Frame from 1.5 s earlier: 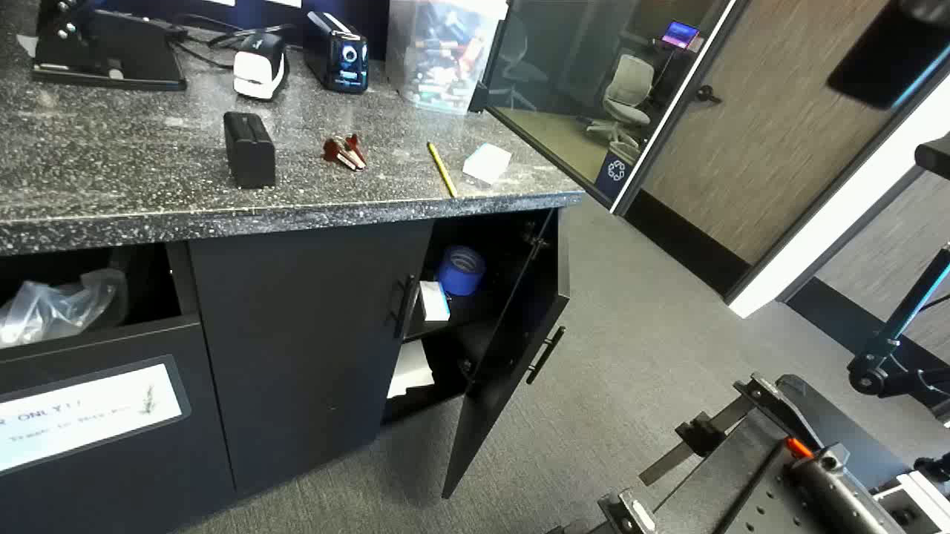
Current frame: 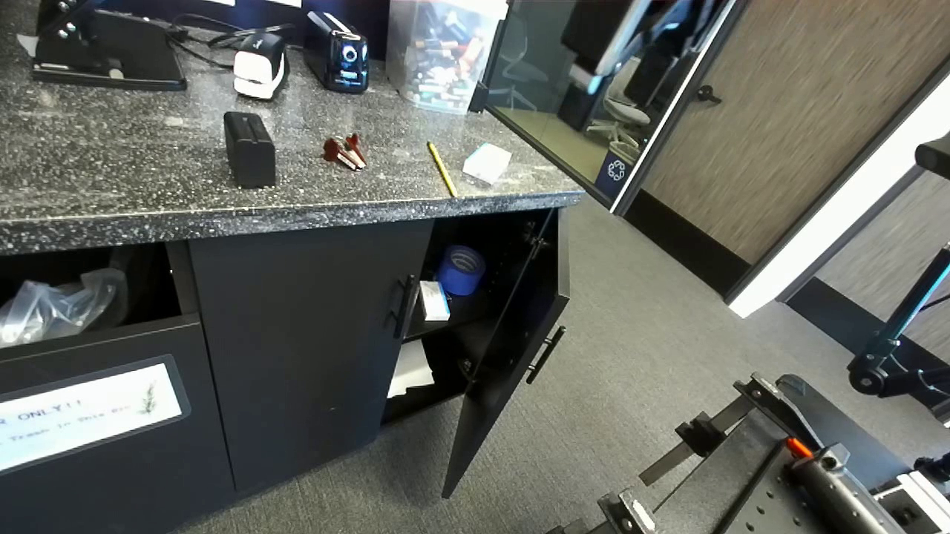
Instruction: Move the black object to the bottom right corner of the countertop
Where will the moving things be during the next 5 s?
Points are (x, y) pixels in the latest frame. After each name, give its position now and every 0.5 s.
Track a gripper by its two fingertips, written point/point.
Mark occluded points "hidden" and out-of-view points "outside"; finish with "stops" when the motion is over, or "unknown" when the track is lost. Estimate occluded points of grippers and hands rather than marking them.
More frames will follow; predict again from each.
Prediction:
black camera battery: (249, 150) (249, 150) (249, 150) (249, 150) (249, 150) (249, 150) (249, 149) (274, 111) (353, 41) (438, 73) (524, 105)
robot gripper: (574, 126)/(629, 105) (442, 129)/(511, 117) (324, 123)/(408, 121) (248, 128)/(343, 129) (232, 146)/(325, 145) (215, 164)/(307, 161) (217, 164)/(287, 160) (255, 126)/(298, 126) (334, 50)/(373, 53) (421, 81)/(456, 85) (509, 112)/(539, 118)

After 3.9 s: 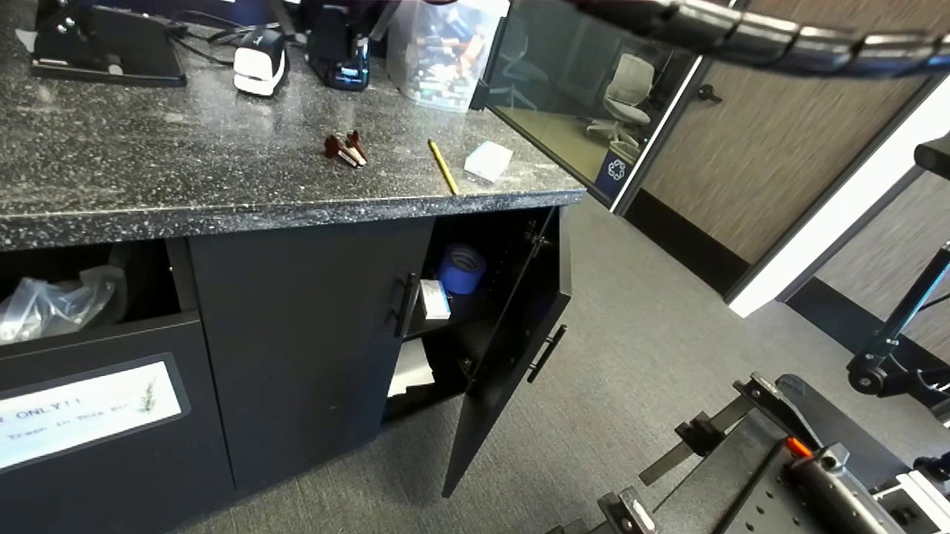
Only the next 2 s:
black camera battery: (330, 33) (415, 64) (501, 96) (567, 126) (554, 148)
robot gripper: (310, 42)/(350, 44) (398, 73)/(434, 77) (485, 104)/(517, 109) (552, 133)/(581, 139) (538, 154)/(566, 160)

